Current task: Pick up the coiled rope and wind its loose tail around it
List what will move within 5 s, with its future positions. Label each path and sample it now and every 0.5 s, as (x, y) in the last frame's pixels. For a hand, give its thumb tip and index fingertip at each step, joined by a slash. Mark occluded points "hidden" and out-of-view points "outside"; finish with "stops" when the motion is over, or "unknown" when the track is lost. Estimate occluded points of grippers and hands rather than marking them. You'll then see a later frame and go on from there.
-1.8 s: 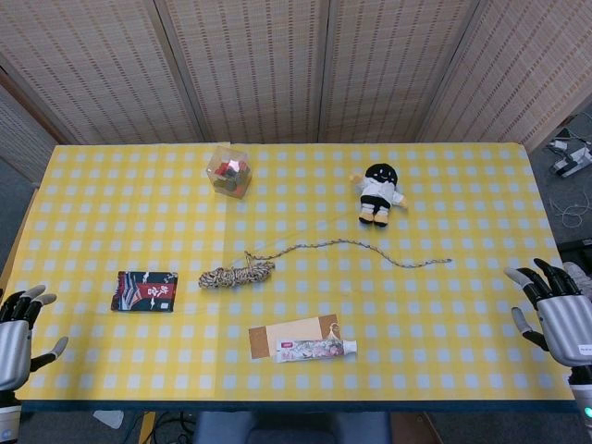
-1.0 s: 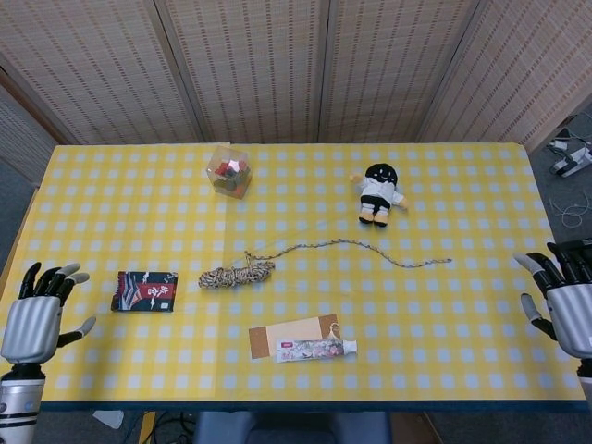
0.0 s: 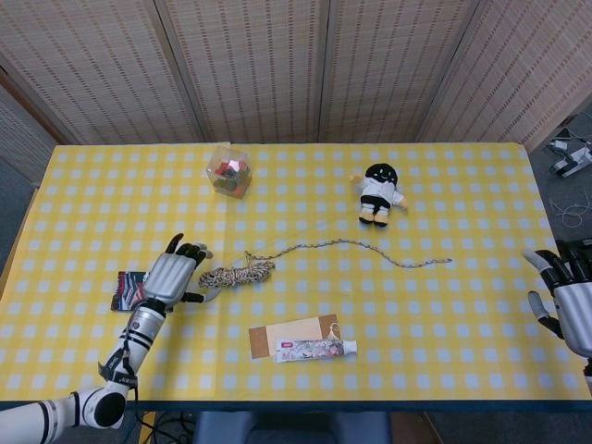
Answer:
coiled braided rope: (253, 272) (253, 272) (253, 271) (253, 269) (252, 268) (248, 265) (241, 256) (237, 255) (238, 262) (240, 267) (241, 269)
left robot hand: (219, 289)/(212, 255) (227, 290)/(223, 257) (235, 290)/(233, 260) (243, 286)/(235, 262) (242, 283)/(233, 261) (235, 279)/(230, 258) (228, 269)/(223, 251) (224, 269)/(217, 251) (225, 276)/(218, 257) (228, 282)/(220, 261) (229, 285)/(221, 264)
right robot hand: (532, 292)/(523, 251) (538, 294)/(529, 253) (544, 296)/(535, 256) (548, 298)/(540, 257) (550, 300)/(543, 258) (550, 299)/(543, 258) (540, 296)/(531, 257) (488, 282)/(474, 251) (423, 269)/(409, 244) (389, 265)/(378, 242) (377, 262)/(369, 244)

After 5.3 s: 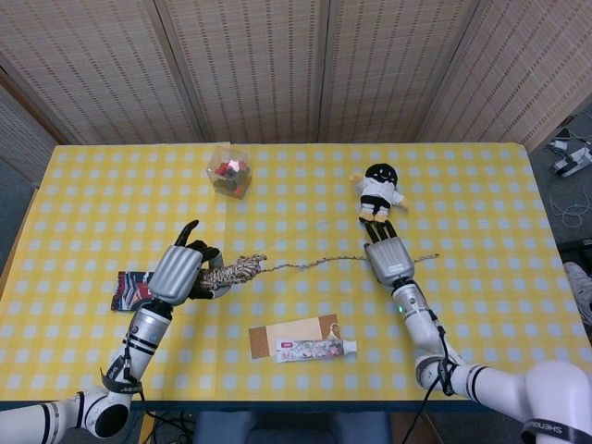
coiled braided rope: (241, 270) (241, 270) (240, 269) (236, 260) (229, 236) (231, 228) (244, 240) (254, 247) (258, 247) (247, 237) (240, 223)
left robot hand: (229, 286)/(222, 265) (229, 286)/(221, 265) (228, 286)/(221, 265) (226, 275)/(217, 256) (221, 253)/(210, 235) (229, 242)/(217, 225) (248, 251)/(238, 232) (259, 259)/(250, 238) (260, 260)/(250, 240) (245, 254)/(238, 229) (244, 237)/(229, 216)
right robot hand: (371, 261)/(365, 247) (368, 259)/(364, 249) (367, 260)/(364, 251) (369, 261)/(365, 252) (342, 265)/(337, 254) (292, 260)/(286, 247) (257, 236)/(251, 221) (265, 215)/(258, 198) (286, 205)/(280, 188) (304, 217)/(300, 202) (304, 240)/(299, 225)

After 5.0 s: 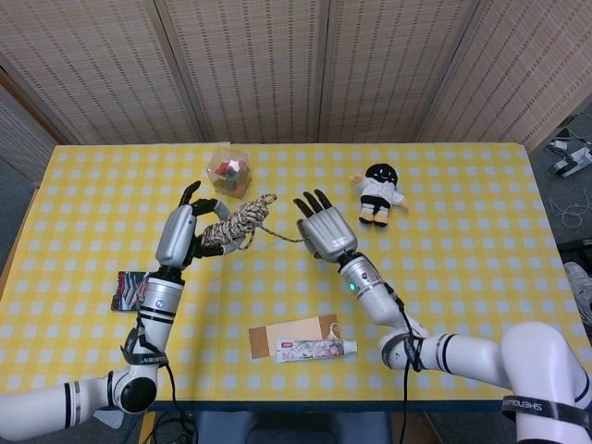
coiled braided rope: (240, 223) (221, 204) (202, 200) (208, 202) (211, 204) (214, 211) (224, 227) (237, 237) (244, 239) (243, 237) (236, 229)
left robot hand: (244, 237)/(229, 216) (225, 217)/(209, 196) (215, 199)/(192, 189) (215, 210)/(197, 194) (209, 218)/(198, 198) (211, 223)/(202, 202) (225, 239)/(219, 215) (236, 248)/(232, 225) (240, 251)/(237, 227) (240, 250)/(236, 226) (232, 241)/(225, 218)
right robot hand: (304, 240)/(299, 225) (299, 258)/(293, 245) (270, 265)/(264, 253) (272, 256)/(263, 243) (277, 254)/(266, 240) (263, 255)/(250, 241) (246, 245)/(234, 230) (251, 226)/(241, 208) (270, 213)/(262, 195) (293, 210)/(286, 192) (306, 219)/(295, 194)

